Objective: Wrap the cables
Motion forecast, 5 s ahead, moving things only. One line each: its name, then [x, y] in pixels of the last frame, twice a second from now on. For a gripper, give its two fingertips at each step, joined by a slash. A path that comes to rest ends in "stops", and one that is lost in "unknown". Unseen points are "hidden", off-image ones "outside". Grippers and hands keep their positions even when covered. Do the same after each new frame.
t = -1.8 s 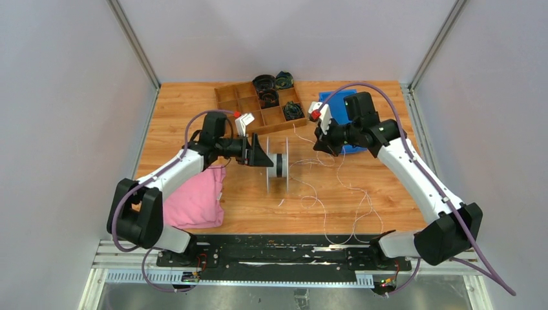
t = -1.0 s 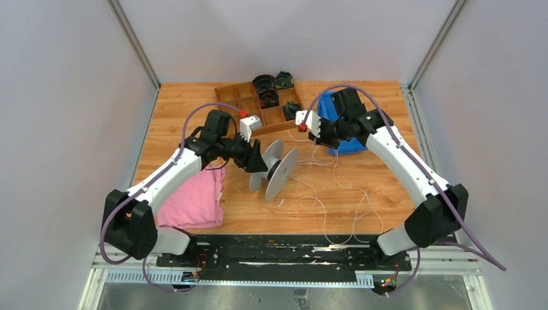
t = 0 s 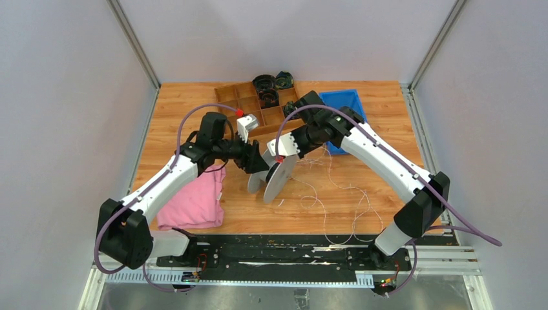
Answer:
grey cable spool: [271, 173] [271, 174] [270, 174] [270, 174] [269, 175] [268, 177] [265, 181] [264, 182] stops
robot's left gripper: [261, 159]/[269, 167] [262, 160]/[269, 168] [262, 160]/[269, 167] [262, 162]/[268, 168] [262, 162]/[268, 167] [261, 151]/[269, 155] [262, 152]/[270, 155] [262, 158]/[270, 163] stops
robot's right gripper: [302, 141]/[302, 141] [297, 136]/[296, 136] [295, 146]/[294, 146] [294, 147]/[294, 147] [293, 149]/[293, 148] [292, 146]/[292, 146] [287, 151]/[287, 150] [286, 152]/[286, 151] stops

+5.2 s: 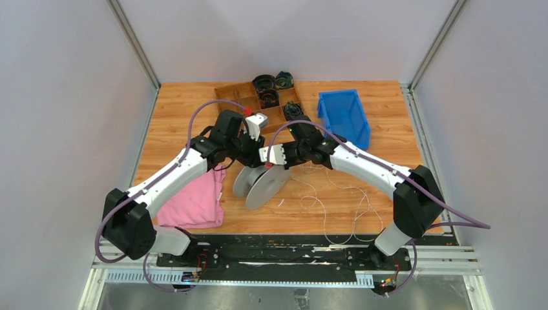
grey cable spool: [261, 183] [260, 182] [259, 174] [256, 160] [251, 156] [250, 153] [253, 143] [258, 119] [261, 117] [261, 115] [252, 110]
thin white cable: [334, 200] [334, 199] [333, 197] [330, 193] [329, 191] [328, 190] [328, 189] [326, 187] [326, 187] [325, 187] [316, 189]
robot's left gripper: [262, 159]/[267, 162] [263, 162]/[263, 162] [259, 153]/[259, 153] [258, 130]/[258, 130] [252, 131]/[252, 131] [253, 131]/[253, 131] [246, 122]/[246, 123] [248, 97]/[248, 97] [251, 94]/[251, 94] [250, 94]/[250, 94] [235, 79]/[235, 79]
robot's right gripper: [285, 156]/[285, 155] [284, 155]/[284, 155] [286, 151]/[286, 147] [295, 143]/[297, 134] [298, 147]/[300, 140] [293, 150]/[296, 143] [299, 145]/[300, 144] [298, 143]/[299, 142] [303, 138]/[312, 128] [306, 143]/[310, 139] [294, 167]/[294, 167]

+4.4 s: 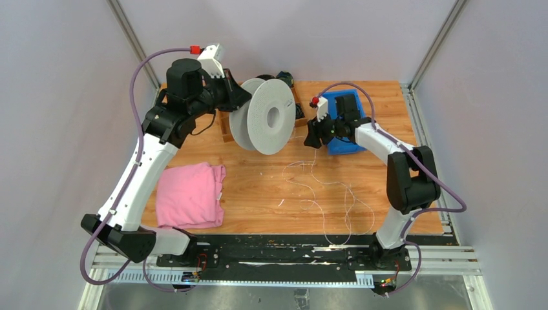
grey cable spool: [262, 116] [253, 110] [244, 105] [238, 103] [240, 113] [243, 122] [245, 128] [250, 128] [252, 125] [250, 120] [246, 114]
thin white cable: [326, 187] [317, 189] [309, 192] [302, 192] [305, 181] [308, 171] [310, 166] [311, 167] [309, 170] stops
robot's left gripper: [251, 94]/[251, 94] [237, 80]/[237, 80] [226, 77]/[226, 77] [227, 84]/[227, 84] [226, 92]/[226, 92] [234, 105]/[234, 105] [239, 111]/[239, 111] [242, 111]/[242, 111] [244, 105]/[244, 105] [240, 101]/[240, 101] [234, 95]/[234, 95]
robot's right gripper: [305, 143]/[312, 137] [298, 164]/[298, 164] [269, 182]/[270, 181] [258, 157]/[258, 156] [259, 131]/[259, 131] [263, 101]/[263, 101] [271, 85]/[271, 85] [278, 88]/[278, 87] [281, 111]/[281, 110] [278, 129]/[279, 128] [279, 148]/[282, 146]

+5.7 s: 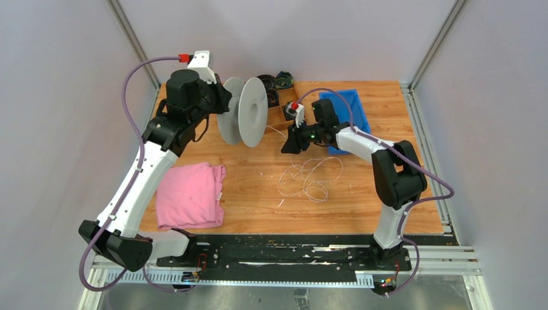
grey cable spool: [242, 111] [241, 110] [236, 106] [236, 112] [243, 121] [251, 130] [252, 122] [247, 101] [246, 92] stops
thin white cable: [307, 172] [304, 176] [289, 185] [284, 186] [281, 183] [277, 185] stops
robot's left gripper: [230, 93]/[230, 93] [228, 92]/[229, 92] [222, 88]/[222, 88] [222, 96]/[222, 96] [239, 105]/[239, 105] [249, 113]/[249, 113] [245, 114]/[245, 114] [235, 88]/[235, 88] [236, 73]/[237, 73] [238, 76]/[238, 76] [233, 72]/[233, 72]
robot's right gripper: [282, 151]/[284, 148] [284, 150]/[284, 150] [259, 172]/[259, 172] [244, 154]/[244, 153] [248, 125]/[249, 124] [265, 103]/[265, 103] [282, 120]/[285, 116] [274, 144]/[279, 140] [258, 153]/[262, 147] [256, 165]/[259, 159] [256, 175]/[259, 169]

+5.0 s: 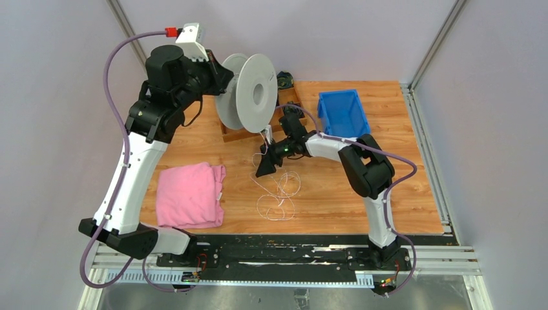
grey cable spool: [246, 92] [237, 88] [222, 81] [224, 98] [230, 113] [243, 129] [249, 135] [255, 138] [257, 136] [257, 125] [256, 113]
thin white cable: [276, 186] [276, 186] [274, 182] [276, 184] [271, 187] [272, 167] [282, 158] [290, 152] [292, 152] stops
robot's left gripper: [232, 72]/[232, 72] [223, 69]/[223, 69] [208, 62]/[208, 62] [213, 81]/[213, 81] [222, 97]/[222, 97] [239, 112]/[239, 112] [248, 116]/[248, 116] [253, 121]/[253, 121] [254, 117]/[254, 117] [251, 104]/[251, 104] [247, 94]/[247, 94]
robot's right gripper: [256, 175]/[259, 170] [262, 180]/[262, 180] [266, 183]/[267, 183] [257, 172]/[257, 171] [253, 134]/[253, 133] [267, 99]/[267, 99] [282, 75]/[282, 75] [290, 68]/[290, 68] [295, 87]/[296, 87] [292, 113]/[292, 113] [282, 125]/[282, 125]

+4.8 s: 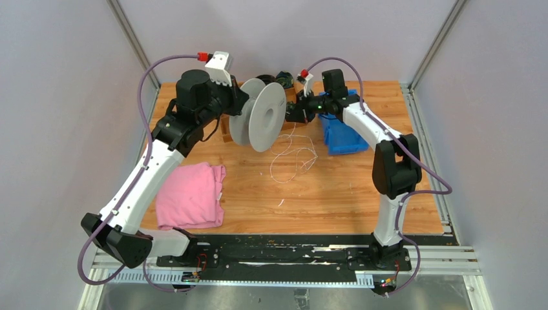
grey cable spool: [257, 114] [255, 111] [250, 110] [244, 107] [237, 103] [232, 101] [225, 103] [227, 110] [234, 119] [240, 124] [246, 128]
thin white cable: [292, 155] [293, 158] [292, 161] [291, 161] [289, 161] [285, 163] [273, 170] [261, 177] [258, 175] [262, 167] [265, 164]
robot's left gripper: [248, 95]/[248, 95] [243, 93]/[243, 93] [237, 93]/[237, 93] [227, 90]/[228, 90] [221, 88]/[221, 88] [215, 87]/[215, 87] [207, 86]/[207, 86] [213, 93]/[214, 93] [225, 101]/[225, 101] [235, 106]/[235, 106] [243, 111]/[243, 111]
robot's right gripper: [287, 120]/[287, 120] [275, 133]/[276, 132] [273, 144]/[274, 144] [270, 149]/[272, 148] [267, 156]/[268, 154] [267, 157]/[267, 157] [255, 183]/[255, 183] [240, 170]/[241, 170] [239, 141]/[239, 140] [251, 113]/[251, 112] [267, 100]/[267, 100]

